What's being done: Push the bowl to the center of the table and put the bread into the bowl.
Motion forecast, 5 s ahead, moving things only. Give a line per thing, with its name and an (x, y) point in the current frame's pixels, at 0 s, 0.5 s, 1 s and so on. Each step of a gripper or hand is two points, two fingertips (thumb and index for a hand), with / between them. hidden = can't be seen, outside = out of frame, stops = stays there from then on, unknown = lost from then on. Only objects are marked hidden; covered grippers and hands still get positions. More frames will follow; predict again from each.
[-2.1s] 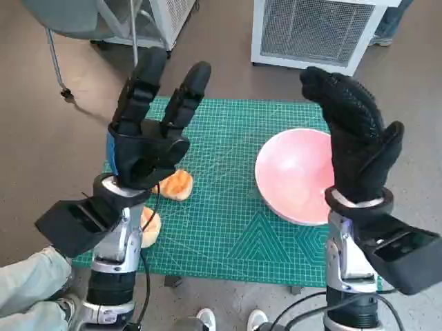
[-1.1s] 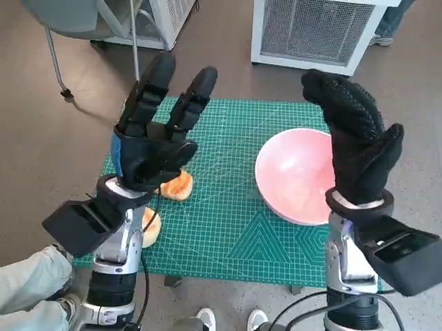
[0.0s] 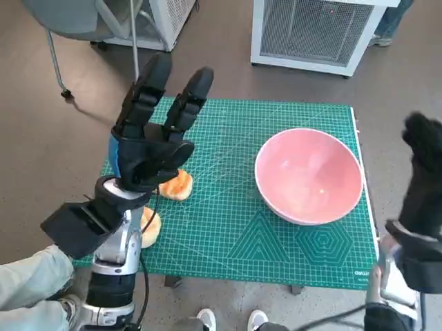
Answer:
pink bowl: (309, 176) (294, 174) (279, 172) (265, 171) (252, 169) (242, 167) stops
left gripper: (191, 146)/(208, 70) (187, 145)/(203, 71) (183, 145)/(198, 71) (178, 144)/(192, 71) (170, 144)/(181, 72) (165, 144)/(173, 72) (156, 144)/(162, 71) (142, 147)/(149, 73) (135, 163)/(147, 99) (144, 190)/(166, 128) (162, 197)/(185, 141)
hand on the right: (441, 172)/(413, 117) (416, 165)/(386, 123) (389, 157)/(360, 130) (366, 146)/(336, 130) (354, 124)/(320, 111) (347, 107)/(312, 94) (365, 93)/(317, 69) (391, 89)/(315, 45) (404, 105)/(314, 51) (407, 101)/(318, 48) (410, 100)/(320, 48)

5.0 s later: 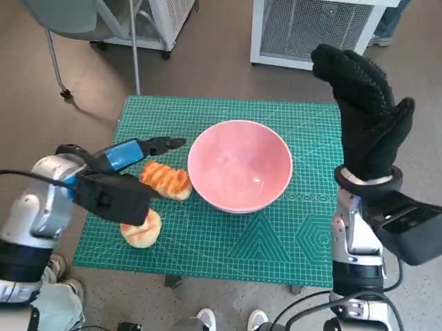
long striped bread: (166, 180) (166, 180) (166, 180) (166, 180) (166, 180) (168, 181) (170, 183) (169, 186) (163, 178) (148, 134) (171, 116)
left gripper: (162, 197)/(185, 141) (163, 196)/(186, 144) (165, 196)/(187, 147) (160, 188)/(184, 137) (156, 189)/(177, 137) (159, 195)/(178, 149) (163, 199)/(183, 159) (160, 201)/(185, 172) (149, 192)/(178, 166) (133, 152)/(161, 118) (156, 134)/(186, 97)
hand on the right: (410, 100)/(320, 48) (417, 110)/(327, 55) (424, 120)/(333, 62) (426, 123)/(336, 65) (421, 124)/(332, 66) (419, 124)/(331, 66) (420, 122)/(331, 66) (417, 124)/(329, 67) (415, 123)/(327, 67) stops

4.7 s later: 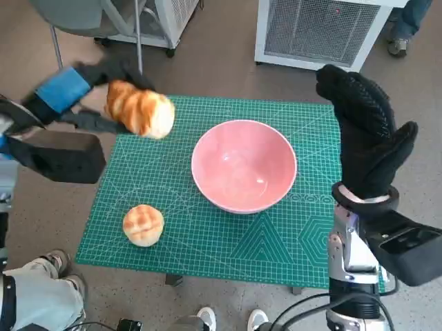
long striped bread: (140, 110) (191, 121) (239, 135) (244, 158) (243, 176) (244, 180) stops
left gripper: (126, 129)/(154, 91) (176, 137)/(207, 102) (223, 148)/(258, 118) (230, 167)/(266, 130) (218, 183)/(253, 135) (163, 200)/(191, 137) (108, 217)/(128, 139) (104, 236)/(124, 162) (115, 253)/(137, 189) (128, 257)/(149, 198) (138, 253)/(160, 204)
hand on the right: (414, 124)/(325, 68) (415, 124)/(326, 68) (417, 124)/(327, 69) (421, 128)/(330, 72) (422, 131)/(332, 75) (417, 133)/(328, 76) (413, 134)/(325, 78) (406, 131)/(317, 77) (399, 125)/(310, 74) (403, 125)/(313, 73) (405, 126)/(315, 74)

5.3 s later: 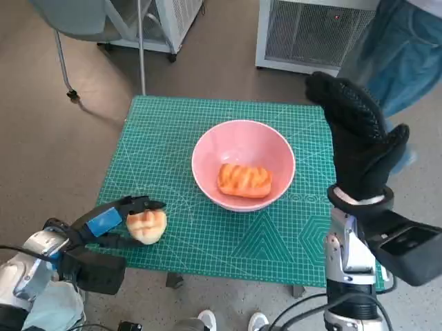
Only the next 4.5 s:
round bread bun: (146, 224) (142, 215) (144, 139) (236, 150) (255, 151) (253, 161) (247, 170) stops
left gripper: (143, 243)/(166, 205) (134, 234)/(160, 200) (139, 170)/(153, 126) (223, 176)/(251, 141) (247, 173)/(274, 141) (252, 173)/(277, 126) (244, 166)/(263, 102) (204, 134)/(210, 60) (176, 131)/(187, 47) (182, 132)/(187, 52)
hand on the right: (405, 127)/(314, 75) (405, 126)/(315, 77) (403, 125)/(316, 77) (396, 125)/(310, 79) (403, 131)/(315, 83) (404, 134)/(317, 85) (405, 134)/(319, 85) (406, 125)/(318, 73) (399, 106)/(310, 52) (394, 102)/(309, 52)

